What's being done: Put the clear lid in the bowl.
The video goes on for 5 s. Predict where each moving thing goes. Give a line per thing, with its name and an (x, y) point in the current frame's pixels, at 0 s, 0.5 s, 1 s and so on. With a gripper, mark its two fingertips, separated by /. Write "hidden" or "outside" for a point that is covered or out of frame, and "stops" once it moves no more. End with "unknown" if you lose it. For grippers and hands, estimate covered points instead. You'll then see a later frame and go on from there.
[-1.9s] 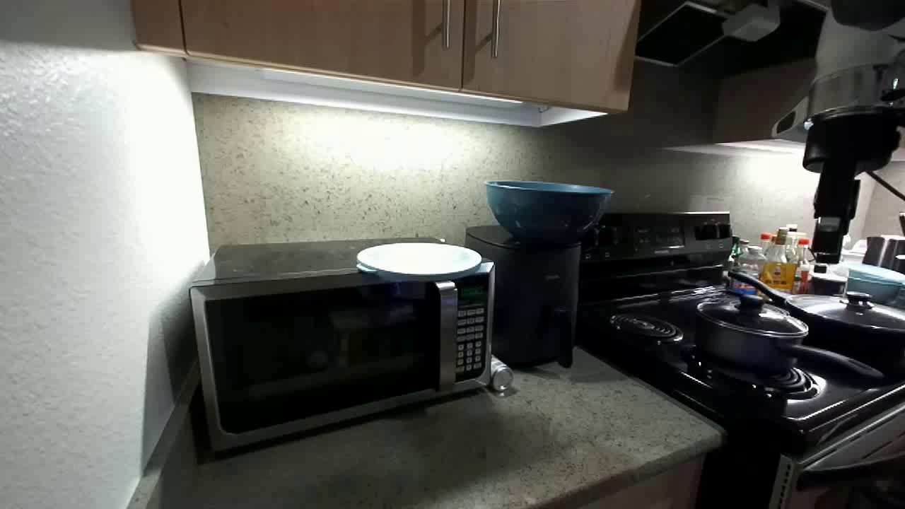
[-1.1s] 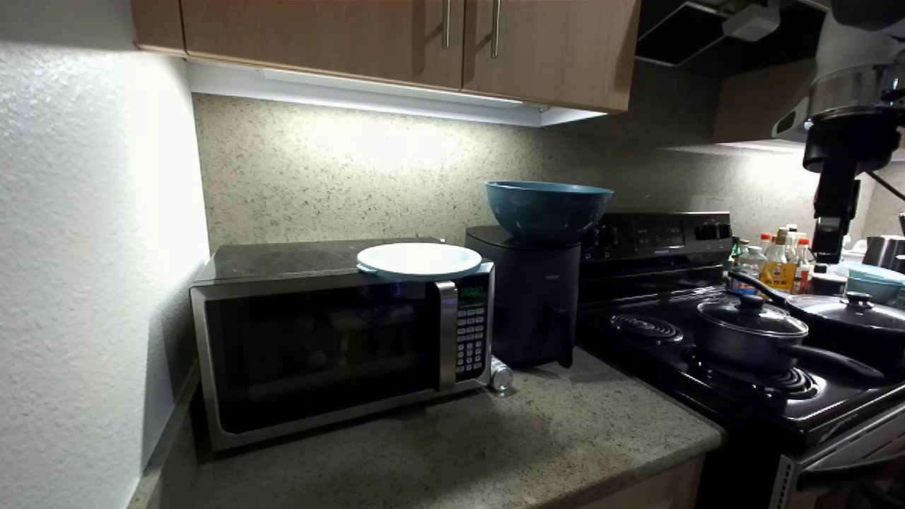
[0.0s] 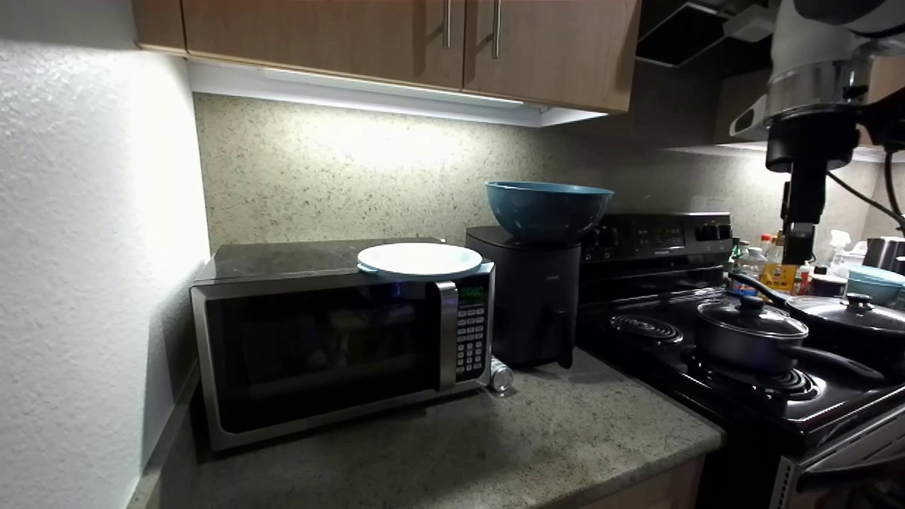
black robot gripper: (796, 264)/(790, 256) (758, 268)/(750, 261) (672, 243)/(683, 243) (568, 258)/(599, 258) (526, 250)/(563, 249) (504, 246)/(545, 248) (485, 265)/(534, 273) (473, 273)/(525, 285) (452, 264)/(503, 282) (444, 272)/(496, 292) (443, 277)/(494, 300)

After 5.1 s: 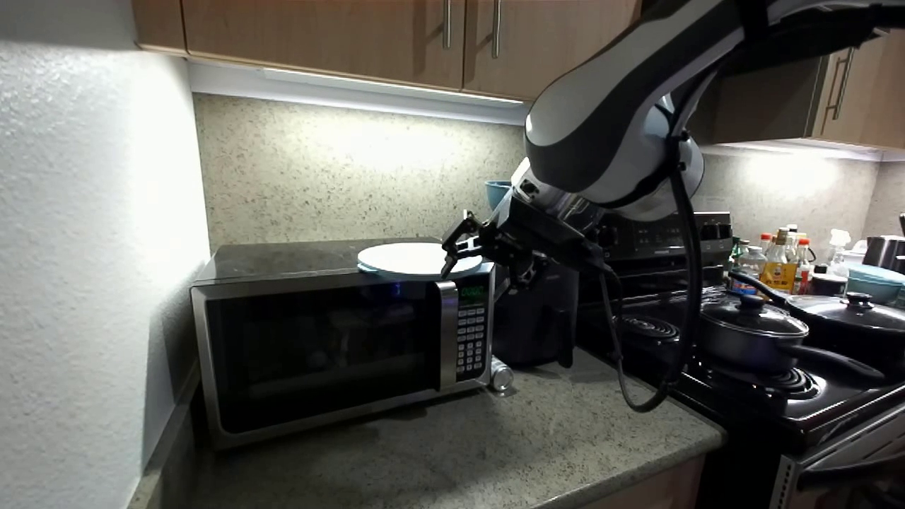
clear lid with blue rim: (420, 260) (420, 260) (420, 260) (420, 260) (413, 260) (394, 262) (389, 262) (389, 262) (389, 262) (389, 262) (378, 256)
black robot gripper: (443, 277)/(493, 301) (431, 252)/(479, 287) (432, 248)/(479, 282) (438, 255)/(480, 283) (445, 262)/(468, 277) (454, 265)/(458, 270) (447, 260)/(464, 274) (420, 259)/(455, 286) (398, 257)/(444, 289) (392, 253)/(437, 287) (403, 256)/(428, 276)

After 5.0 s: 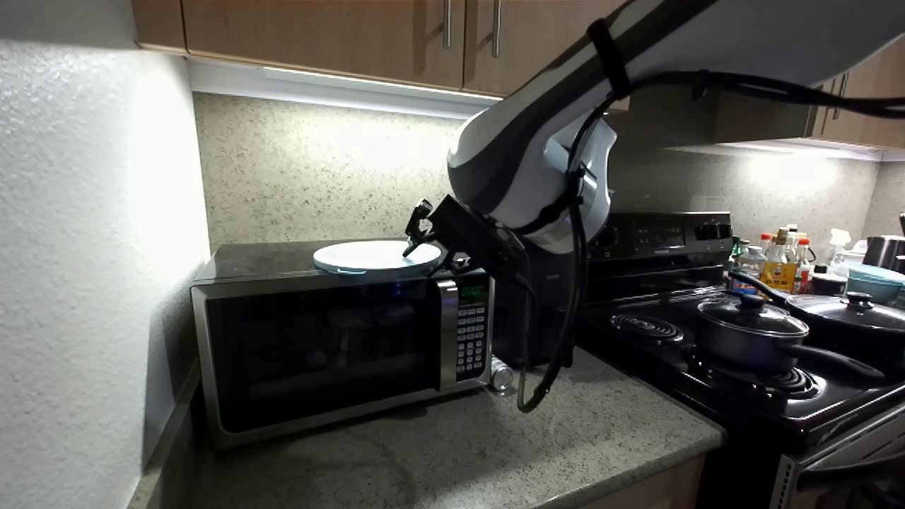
clear lid with blue rim: (378, 256) (367, 249) (368, 229) (389, 210) (428, 156) (471, 151) (513, 146) (549, 146) (558, 162) (567, 178) (574, 187)
black robot gripper: (403, 256)/(428, 276) (407, 245)/(418, 256) (407, 208)/(413, 215) (415, 171)/(421, 178) (451, 120)/(457, 127) (494, 116)/(500, 123) (538, 112)/(544, 119) (574, 112)/(580, 120) (583, 130)/(589, 137) (592, 148)/(598, 155) (595, 160)/(601, 167)

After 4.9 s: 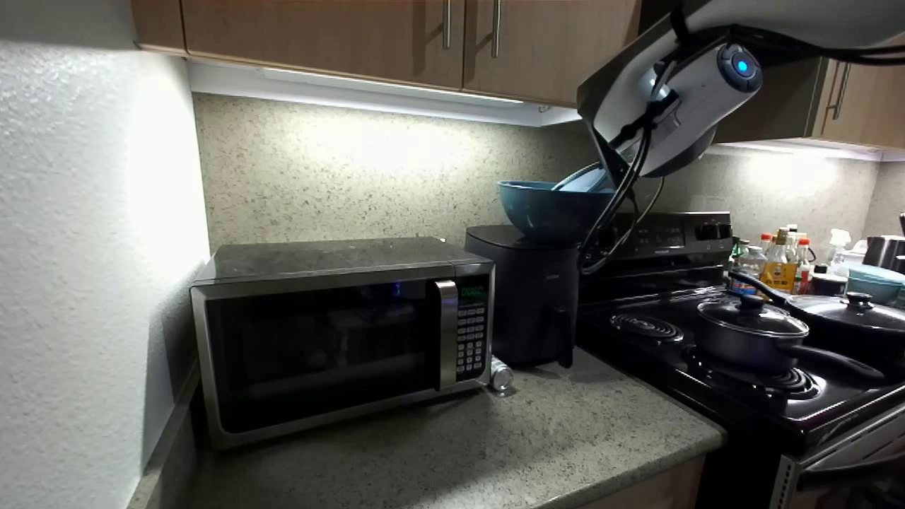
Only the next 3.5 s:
clear lid with blue rim: (580, 188) (559, 184) (547, 182) hidden hidden hidden hidden hidden
black robot gripper: (601, 161)/(607, 168) (579, 155)/(585, 162) (550, 139)/(558, 155) (527, 120)/(543, 154) (525, 118)/(545, 160) (532, 124)/(553, 166) (559, 129)/(583, 171) (577, 133)/(602, 174)

